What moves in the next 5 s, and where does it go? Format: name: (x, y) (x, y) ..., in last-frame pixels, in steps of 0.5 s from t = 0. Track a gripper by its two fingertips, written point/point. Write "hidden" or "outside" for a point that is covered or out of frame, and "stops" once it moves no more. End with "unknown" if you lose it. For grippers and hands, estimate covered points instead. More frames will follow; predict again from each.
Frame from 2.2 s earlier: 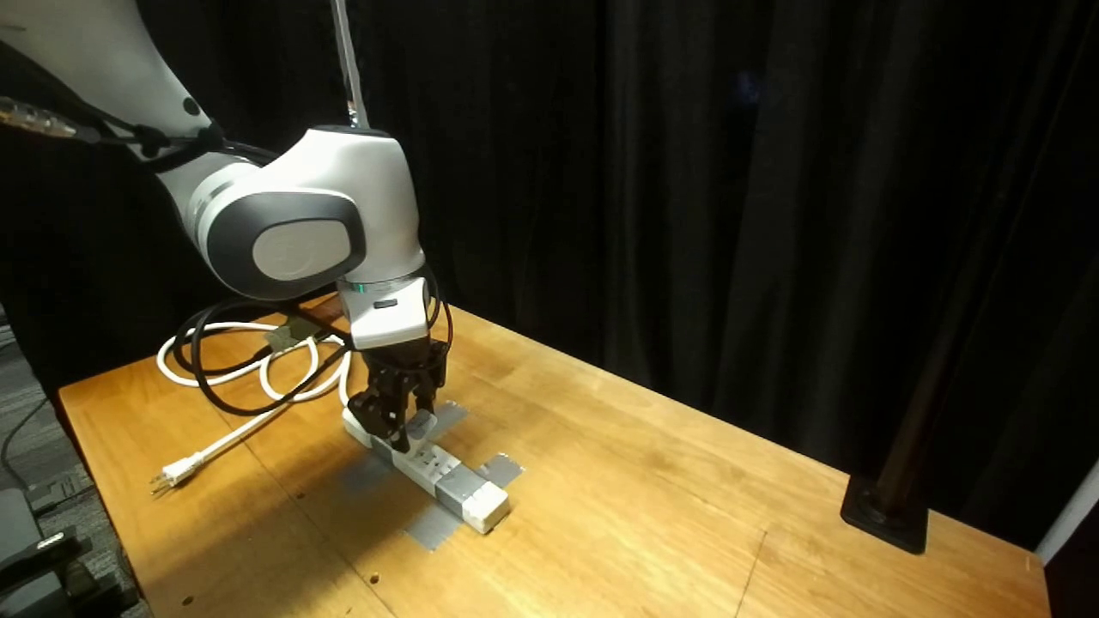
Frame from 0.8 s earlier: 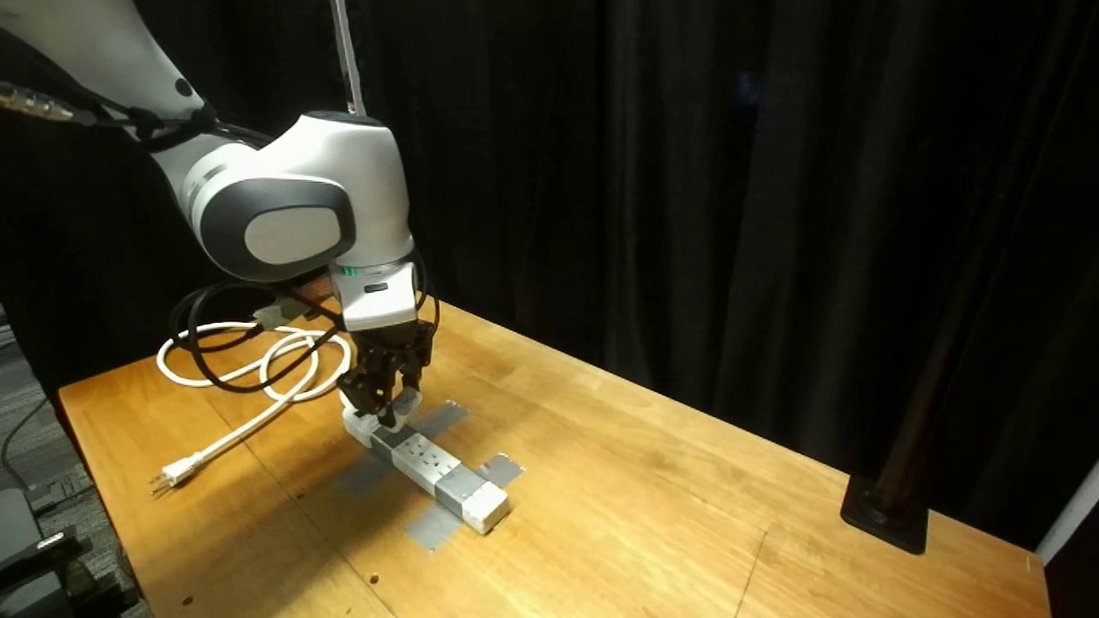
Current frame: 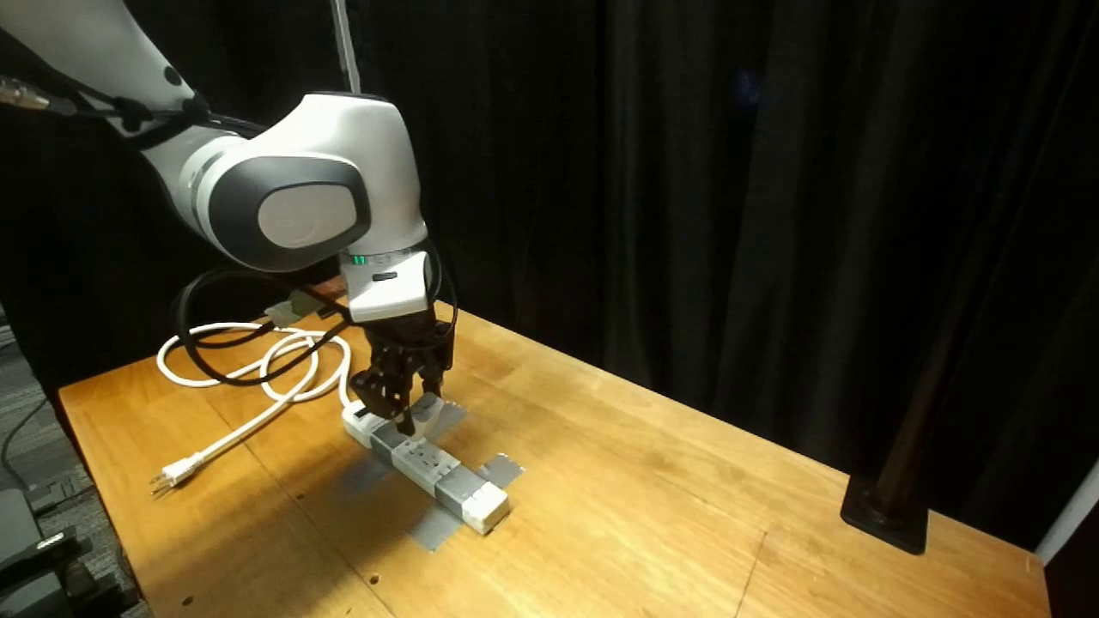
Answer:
gripper: (408, 433)/(432, 411) (383, 457)/(409, 436) (399, 435)/(424, 414) (410, 434)/(434, 413) (411, 445)/(437, 424) (411, 445)/(437, 424) (411, 445)/(437, 425) (408, 446)/(434, 425) (400, 436)/(426, 415) (401, 440)/(428, 419) (399, 448)/(425, 427)

